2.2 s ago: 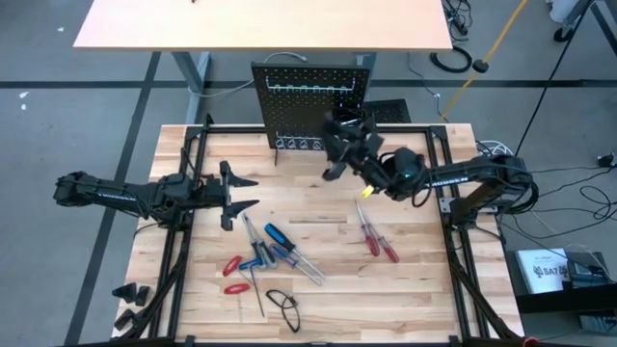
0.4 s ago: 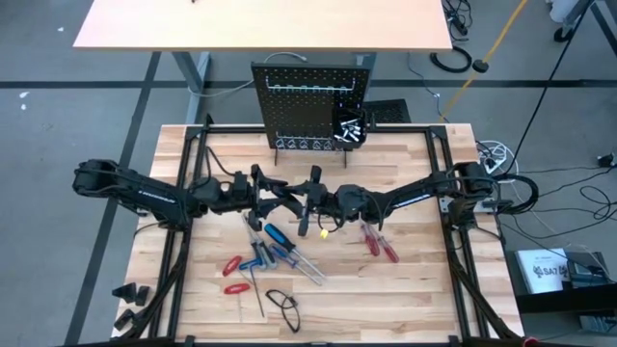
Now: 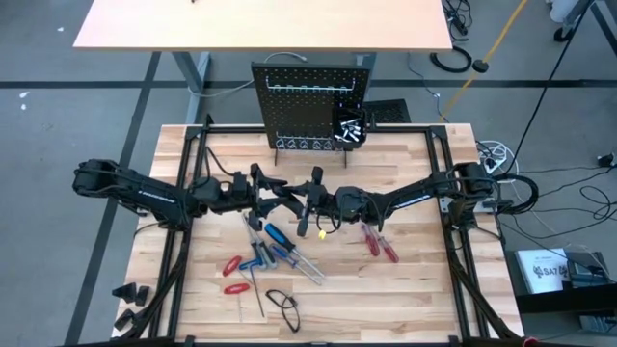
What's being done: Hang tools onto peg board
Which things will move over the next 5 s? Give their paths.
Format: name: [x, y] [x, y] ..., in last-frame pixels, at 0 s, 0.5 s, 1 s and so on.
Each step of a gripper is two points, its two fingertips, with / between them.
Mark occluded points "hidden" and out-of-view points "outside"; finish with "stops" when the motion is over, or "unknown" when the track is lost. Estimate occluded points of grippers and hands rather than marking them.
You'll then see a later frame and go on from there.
black hand tool: [287, 200] [288, 200] [291, 201] [281, 165] [307, 133] [309, 123] [316, 127] [322, 130] [329, 128] stops
robot's left gripper: [287, 183]/[288, 199] [288, 187]/[288, 195] [286, 186]/[287, 194] [282, 155]/[286, 162] [313, 124]/[317, 131] [316, 114]/[320, 120] [321, 118]/[324, 125] [323, 122]/[327, 129] [329, 125]/[332, 131] [325, 121]/[333, 136] [318, 139]/[324, 156]
robot's right gripper: [277, 196]/[280, 188] [277, 196]/[280, 188] [289, 204]/[295, 183] [346, 210]/[358, 194] [352, 209]/[364, 194] [351, 213]/[363, 197] stops

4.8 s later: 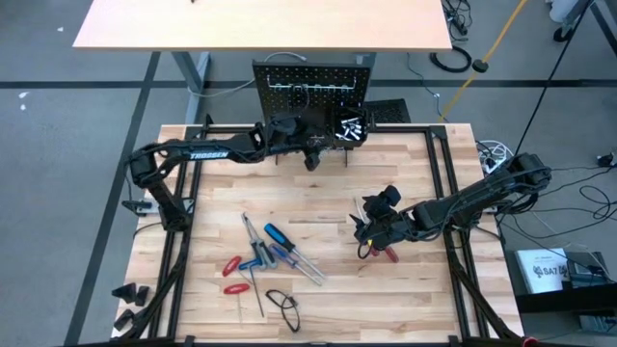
robot's left gripper: [321, 129]/[328, 145] [304, 166]/[308, 183] [286, 178]/[289, 195] [287, 187]/[289, 205] [288, 198]/[288, 217] [288, 194]/[289, 212] [289, 205]/[288, 223] [288, 207]/[287, 225] [288, 207]/[287, 225] [286, 211]/[285, 229] [284, 214]/[282, 232]
robot's right gripper: [350, 214]/[362, 199] [350, 216]/[362, 200] [338, 219]/[350, 204] [316, 233]/[323, 214] [311, 232]/[316, 213] [308, 219]/[314, 201] [305, 222]/[309, 204] [285, 239]/[291, 220] [307, 237]/[316, 220] [312, 244]/[323, 227] [290, 263]/[296, 245]

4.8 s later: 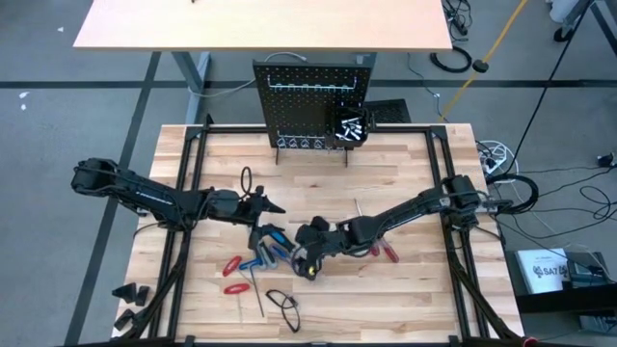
robot's left gripper: [286, 212]/[284, 230] [283, 215]/[282, 232] [283, 215]/[282, 232] [282, 215]/[281, 233] [283, 215]/[282, 232] [283, 215]/[282, 232] [283, 215]/[282, 233] [282, 216]/[281, 233] [271, 242]/[267, 259] [256, 228]/[260, 243] [258, 217]/[261, 233]
robot's right gripper: [292, 261]/[298, 243] [289, 255]/[296, 237] [295, 251]/[304, 235] [295, 252]/[304, 237] [292, 252]/[301, 237] [293, 251]/[302, 236] [293, 251]/[301, 235] [287, 254]/[294, 237] [276, 261]/[280, 242] [268, 250]/[273, 232] [260, 249]/[264, 231]

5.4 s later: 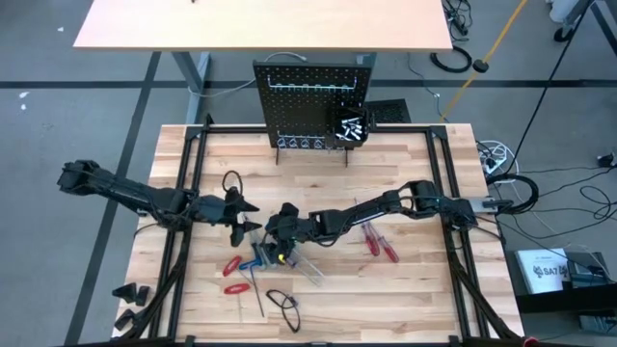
large blue and black screwdriver: [288, 245] [288, 245] [290, 244] [290, 244] [290, 243] [290, 242] [289, 240] [285, 232] [308, 191] [338, 149] [353, 124]
robot's left gripper: [259, 210]/[262, 226] [253, 203]/[255, 218] stops
robot's right gripper: [262, 243]/[268, 226] [272, 239]/[277, 222] [277, 234]/[283, 218] [275, 228]/[285, 214] [277, 231]/[289, 218] [288, 229]/[298, 220] [292, 230]/[297, 222] [278, 223]/[281, 213] [292, 189]/[298, 179] [332, 141]/[336, 132] [354, 113]/[359, 105]

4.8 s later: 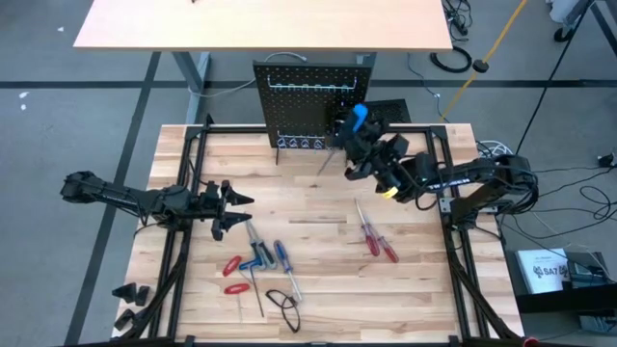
large blue and black screwdriver: [347, 132] [363, 112] [366, 92] [361, 72] [361, 61] [358, 61] [362, 67] [365, 71] [367, 78] [363, 82] [360, 80]
robot's left gripper: [254, 201]/[252, 217] [254, 200]/[252, 216] [249, 183]/[248, 200] stops
robot's right gripper: [346, 123]/[350, 115] [366, 99]/[370, 92] [357, 78]/[363, 71] [356, 56]/[364, 52] [359, 48]/[368, 44] [357, 47]/[366, 44] [362, 51]/[372, 49] [368, 58]/[377, 57] [361, 61]/[375, 58] [354, 64]/[373, 59] [343, 55]/[362, 47]

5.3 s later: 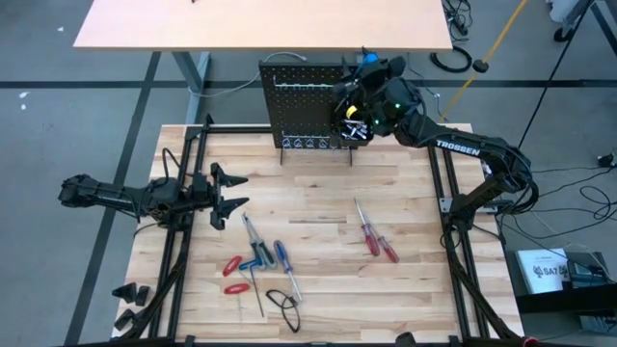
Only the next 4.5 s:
robot's right gripper: [342, 59]/[360, 51] [340, 67]/[358, 58] [347, 68]/[368, 56] [354, 54]/[381, 43] [379, 51]/[406, 38] [340, 177]/[344, 151] [313, 229]/[318, 207] [292, 244]/[300, 227] [289, 251]/[301, 238] [283, 261]/[296, 247]

